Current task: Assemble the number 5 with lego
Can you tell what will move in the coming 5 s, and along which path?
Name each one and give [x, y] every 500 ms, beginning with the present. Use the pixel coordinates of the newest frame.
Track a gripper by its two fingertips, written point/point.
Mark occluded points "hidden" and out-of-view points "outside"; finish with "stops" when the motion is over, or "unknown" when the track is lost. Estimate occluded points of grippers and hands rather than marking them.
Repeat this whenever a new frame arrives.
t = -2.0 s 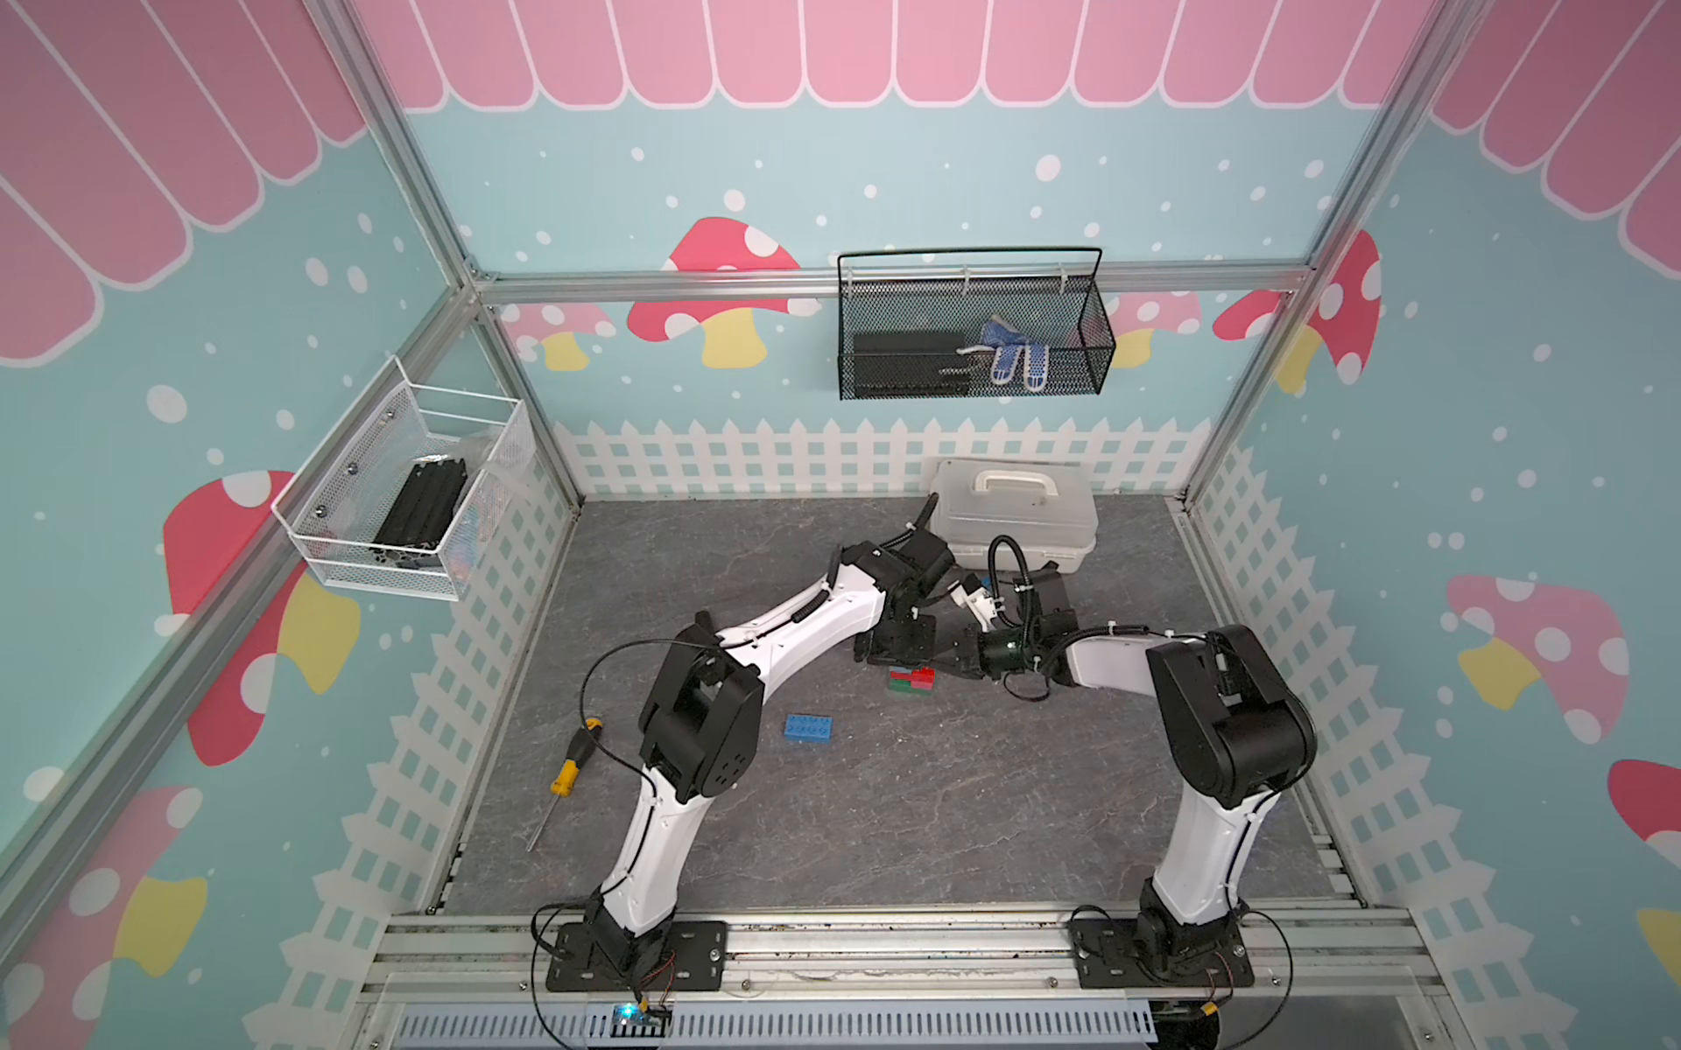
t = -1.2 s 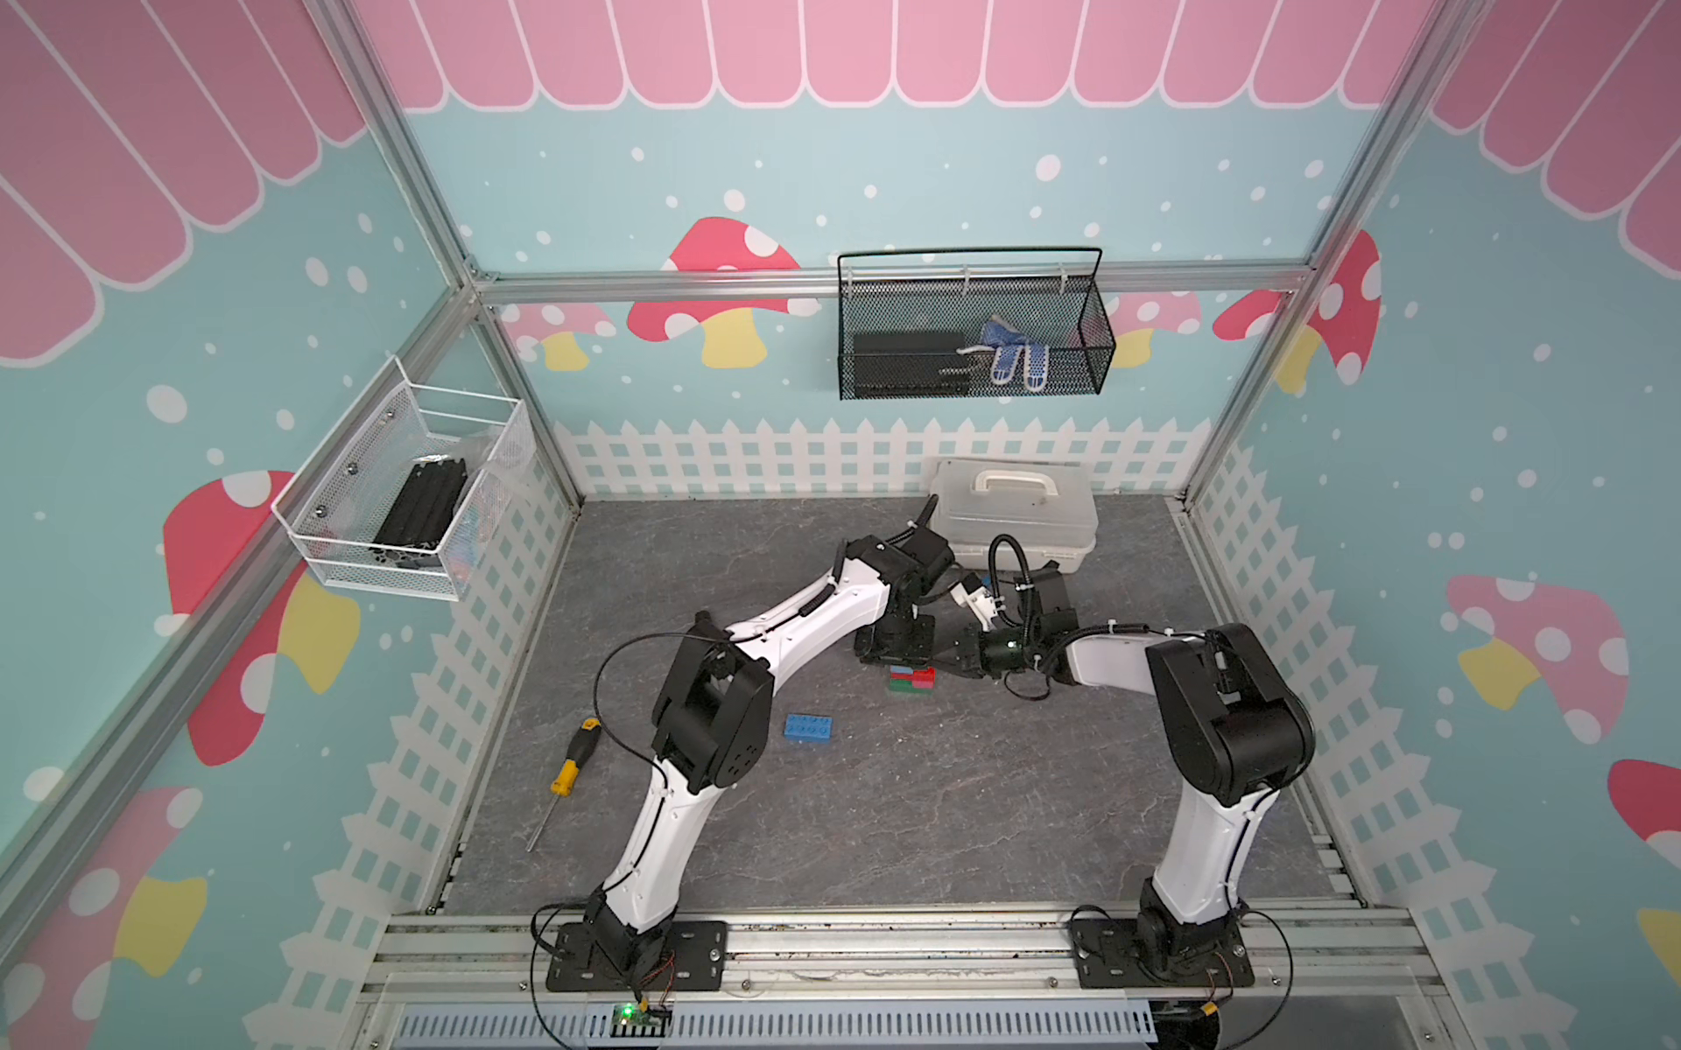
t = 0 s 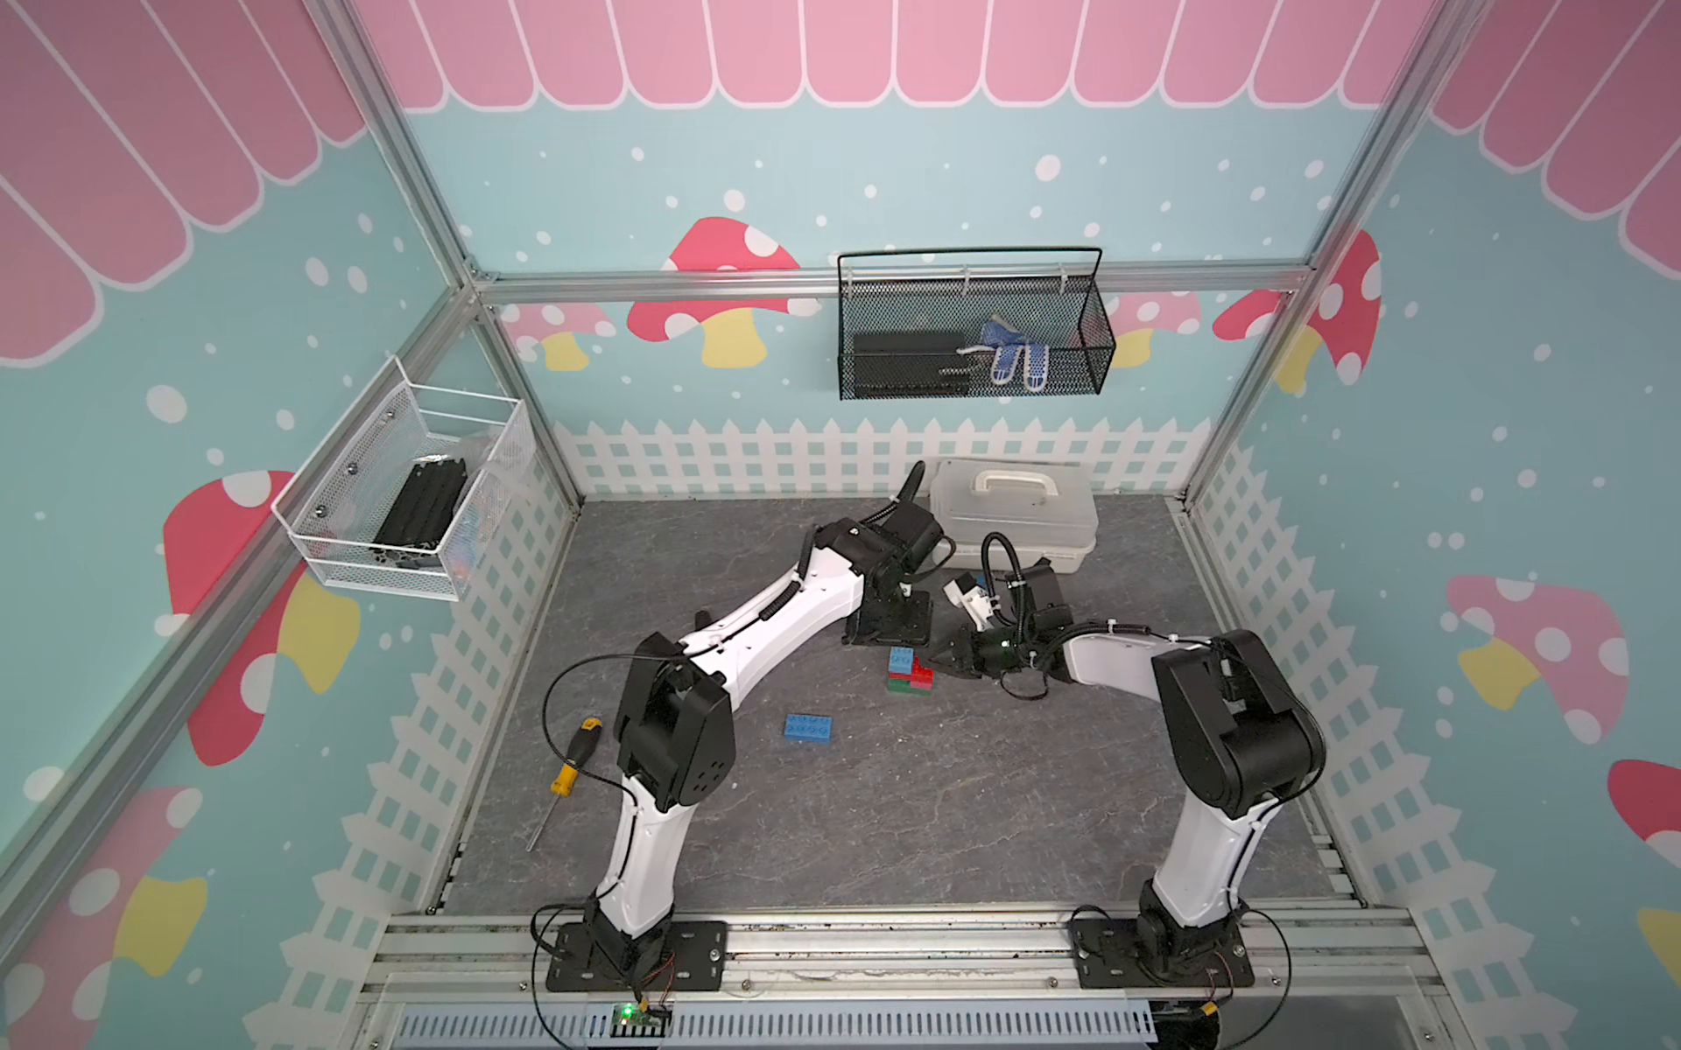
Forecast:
left gripper: [864, 643]/[911, 646] [814, 654]/[862, 656] [791, 688]/[838, 690] [777, 709]/[827, 714] [767, 720]/[819, 725] [751, 736]/[803, 744] [743, 732]/[796, 740] [741, 703]/[793, 709] [767, 693]/[819, 696] [783, 693]/[834, 699] [785, 694]/[833, 703]

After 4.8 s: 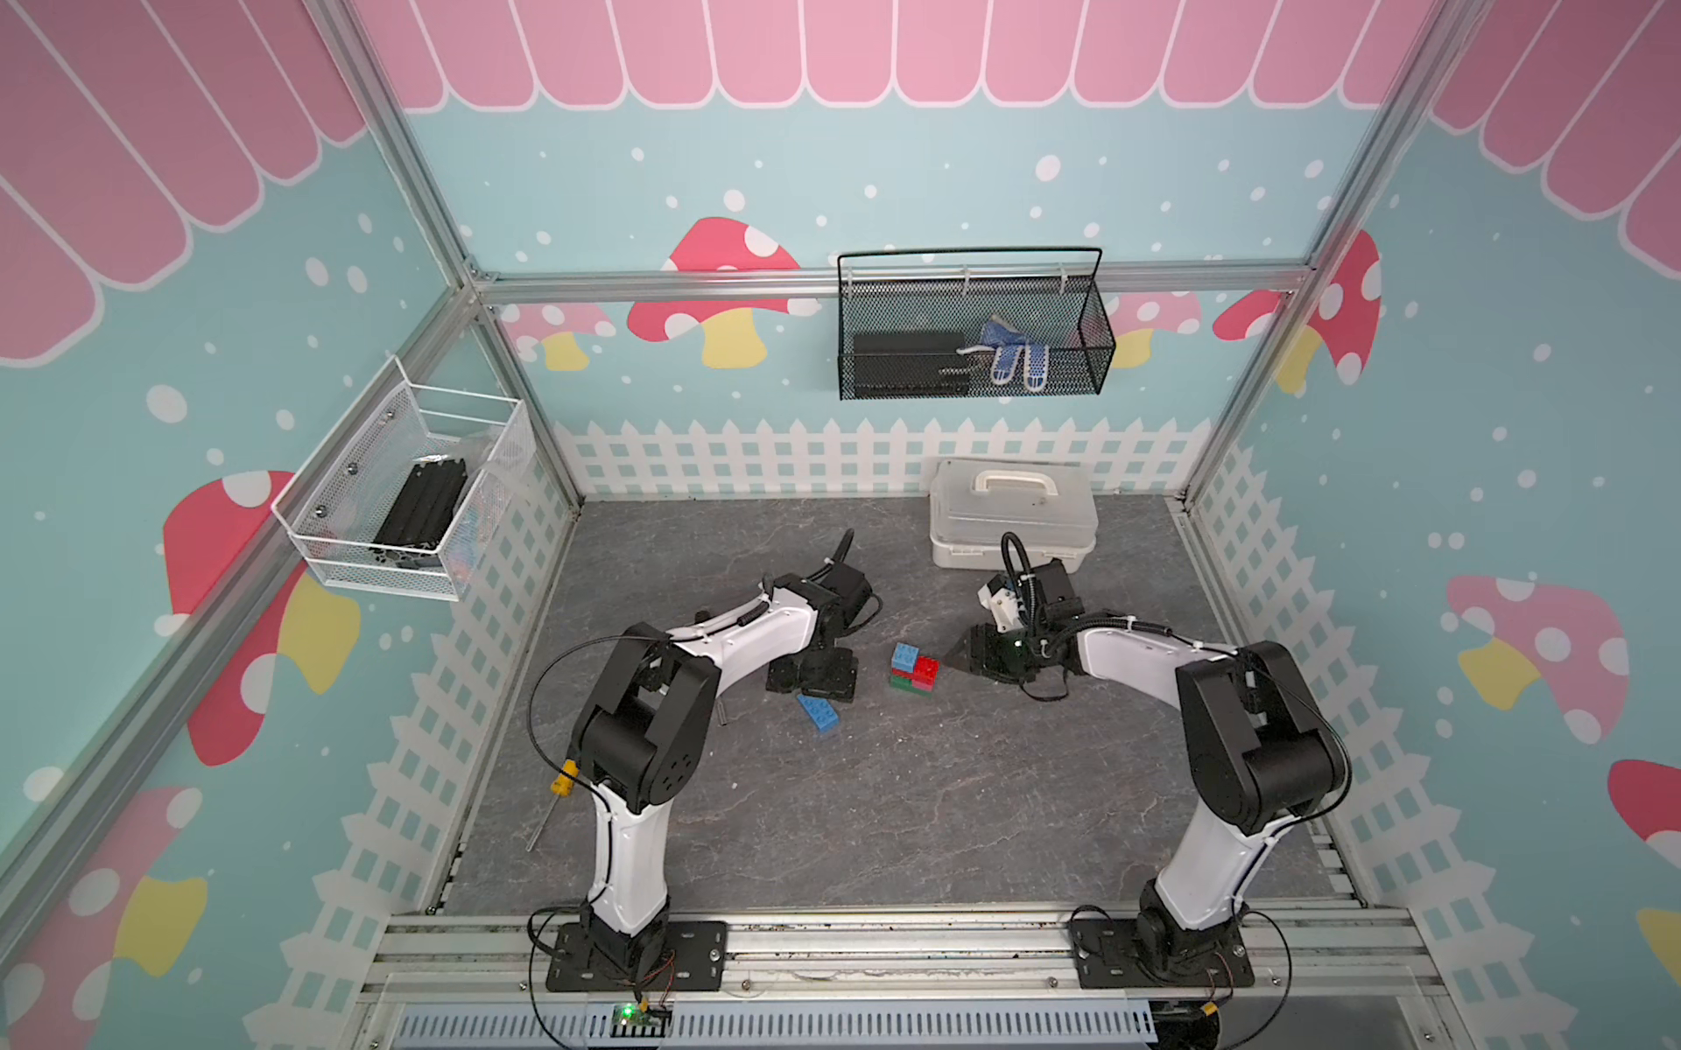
left gripper: [785, 690]/[835, 701] [785, 701]/[827, 709] [779, 712]/[821, 720] [775, 731]/[813, 737] [779, 728]/[812, 734] [780, 725]/[810, 731] [777, 723]/[806, 729] [775, 719]/[804, 727] [777, 717]/[806, 725] [787, 705]/[815, 713] [827, 656]/[851, 666]
right gripper: [943, 667]/[946, 648] [946, 667]/[948, 648] [946, 667]/[948, 648] [946, 667]/[948, 648] [948, 669]/[950, 651] [948, 692]/[954, 674] [936, 708]/[948, 689] [922, 696]/[938, 675] [927, 686]/[940, 668] [932, 678]/[945, 660] [939, 675]/[950, 657]

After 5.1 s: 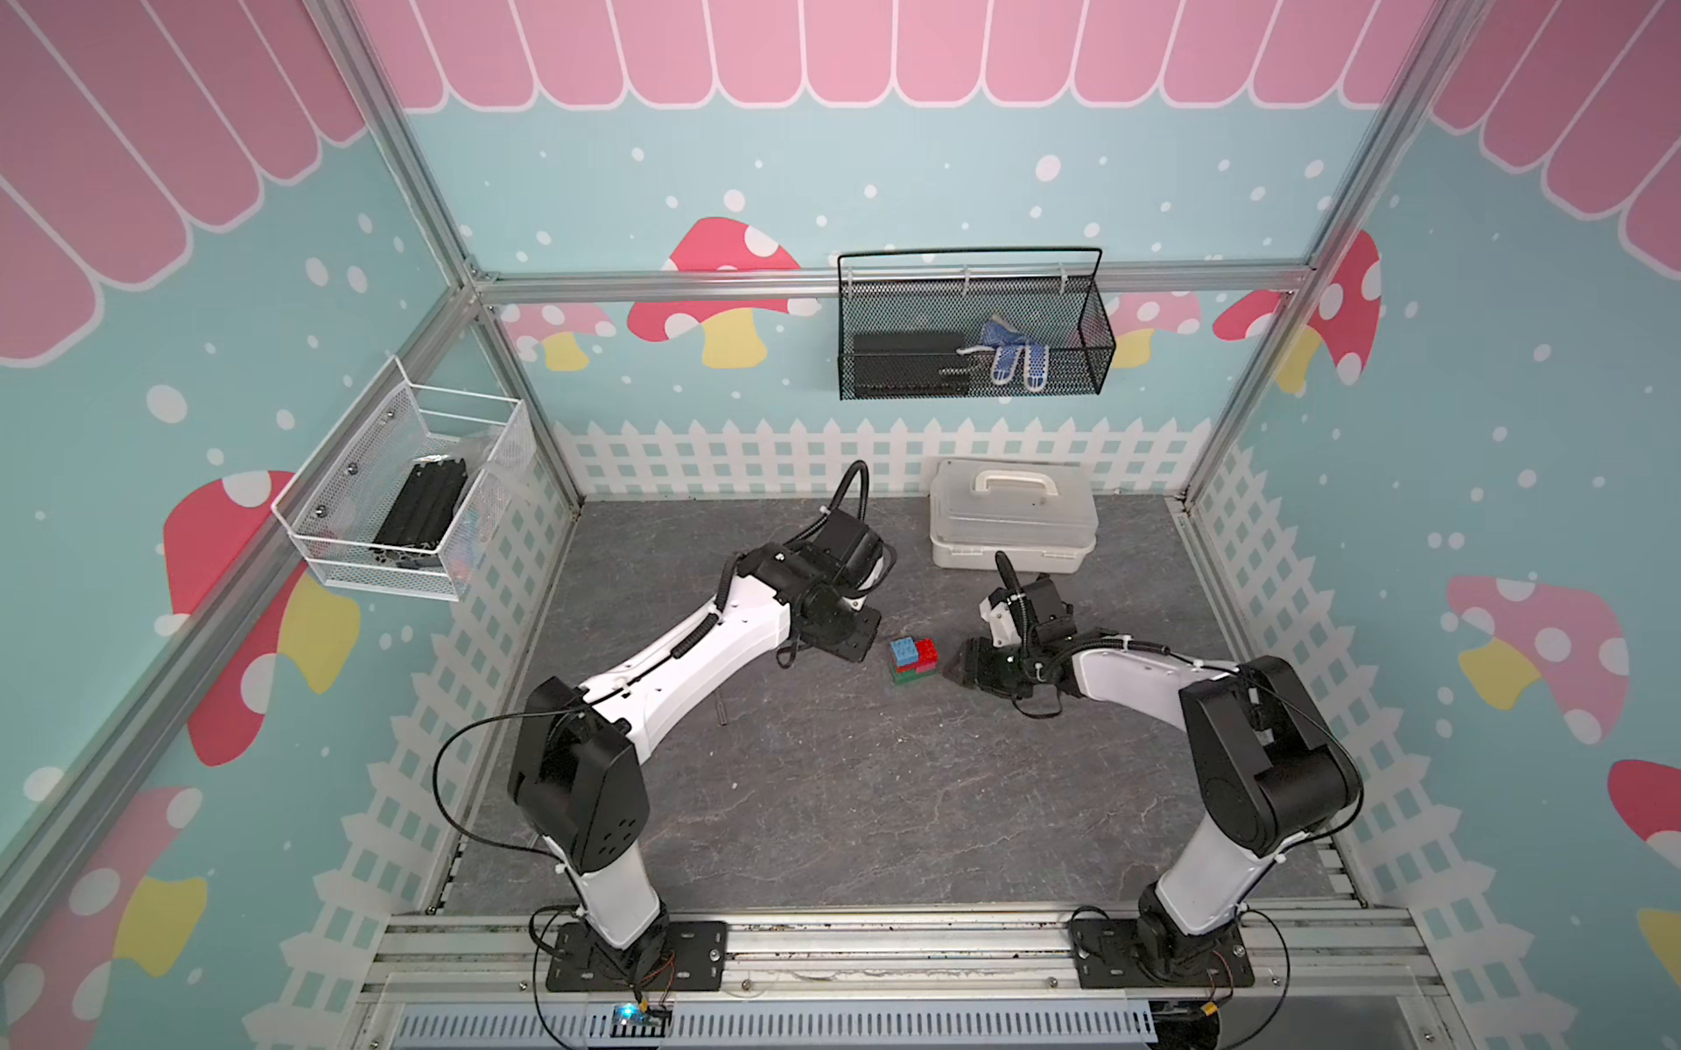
left gripper: [833, 648]/[856, 659] [889, 652]/[903, 640] [915, 654]/[926, 633] [917, 649]/[923, 628] [914, 648]/[918, 627] stops

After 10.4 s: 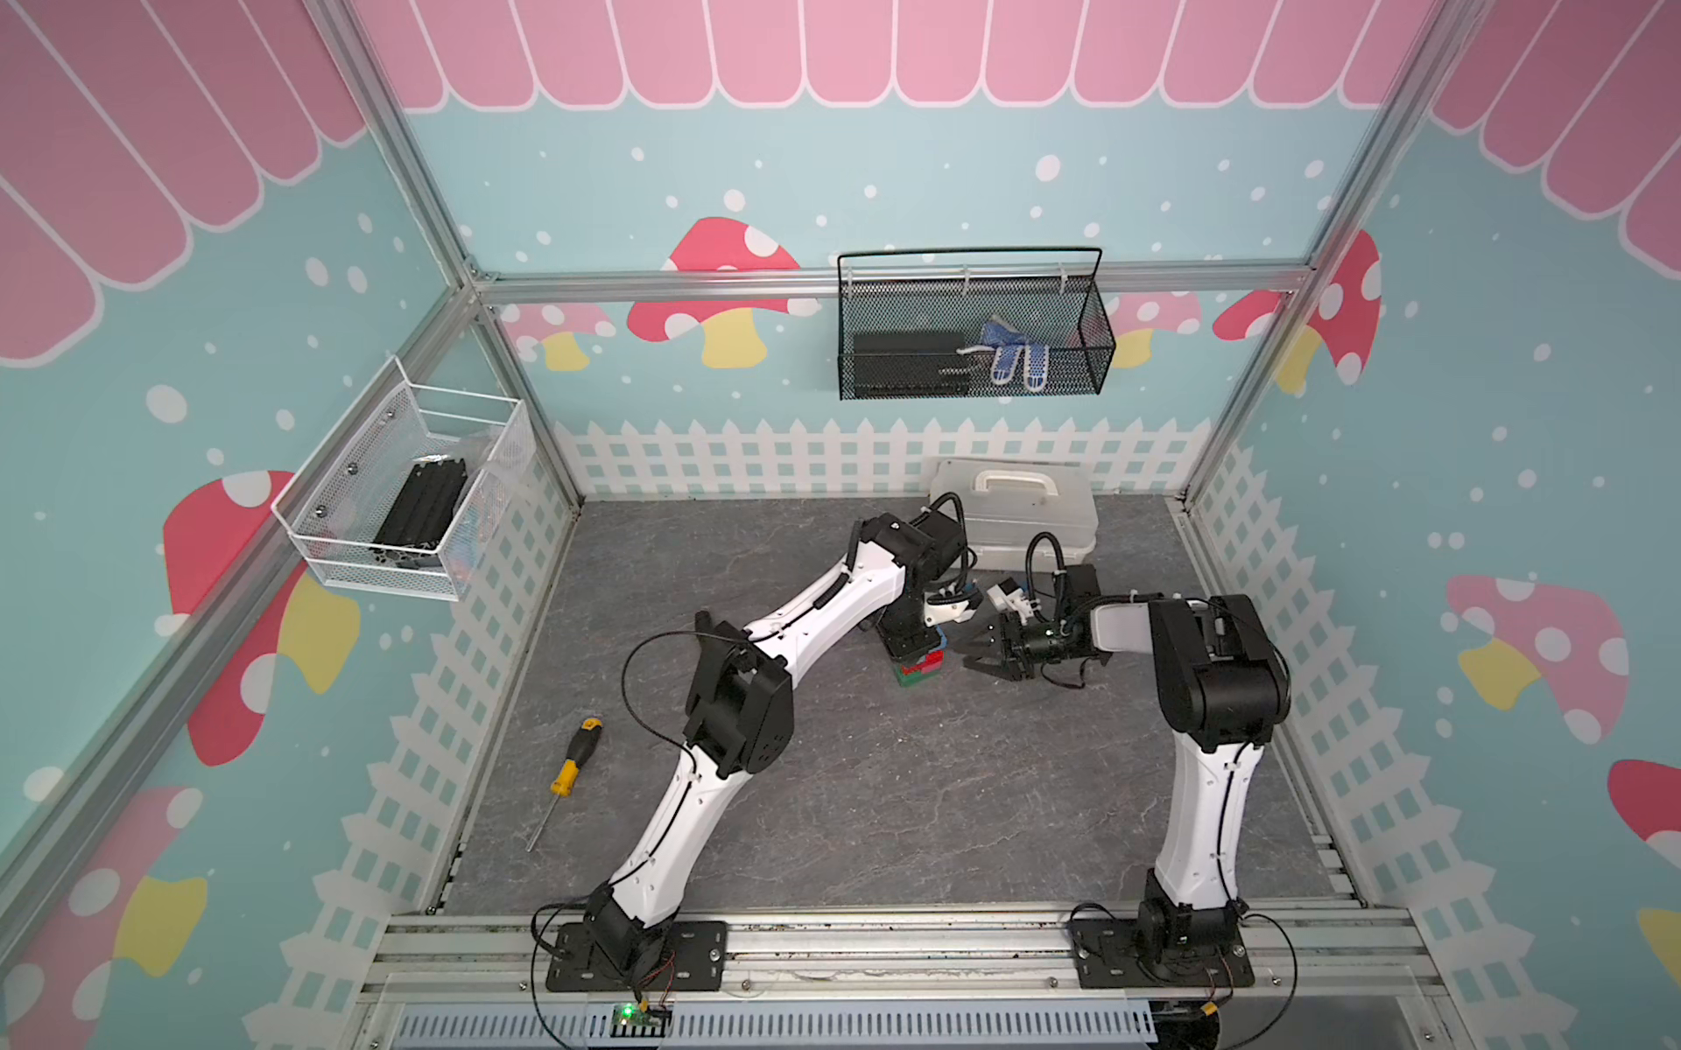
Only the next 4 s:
left gripper: [911, 659]/[917, 635] [911, 659]/[918, 635] [910, 659]/[921, 635] [884, 654]/[907, 627] [843, 653]/[874, 625] [809, 656]/[835, 629] stops
right gripper: [964, 664]/[969, 648] [974, 662]/[979, 647] [978, 663]/[986, 647] [963, 684]/[973, 668] [941, 714]/[955, 698] [912, 728]/[936, 716] [899, 716]/[927, 705] [896, 698]/[927, 687] [896, 680]/[930, 669]

